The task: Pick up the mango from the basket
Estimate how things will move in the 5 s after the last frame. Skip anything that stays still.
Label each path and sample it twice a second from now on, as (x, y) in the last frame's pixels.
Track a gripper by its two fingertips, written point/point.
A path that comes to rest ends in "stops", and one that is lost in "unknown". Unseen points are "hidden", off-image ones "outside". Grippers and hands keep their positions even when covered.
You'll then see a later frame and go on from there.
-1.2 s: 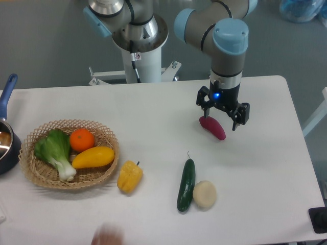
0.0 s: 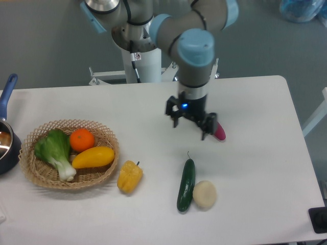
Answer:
yellow mango: (93, 157) (93, 157) (93, 157) (93, 157) (93, 157) (93, 157) (94, 157) (94, 157) (97, 157) (130, 157) (170, 155)
gripper: (206, 136)/(180, 126) (163, 154)/(139, 140) (119, 169)/(102, 150) (105, 167)/(90, 147) (107, 166)/(93, 146) (108, 167)/(94, 147) (108, 168)/(96, 150) (106, 167)/(96, 152) (107, 166)/(97, 151) (132, 172)/(119, 159) (180, 163)/(162, 153)

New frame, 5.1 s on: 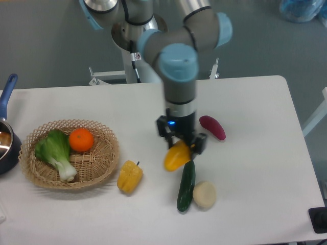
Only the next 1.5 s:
yellow mango: (178, 155) (200, 146) (211, 143) (217, 142)
gripper: (197, 157)/(178, 149) (219, 145)/(201, 138) (231, 141)/(212, 135) (236, 141)/(215, 134)

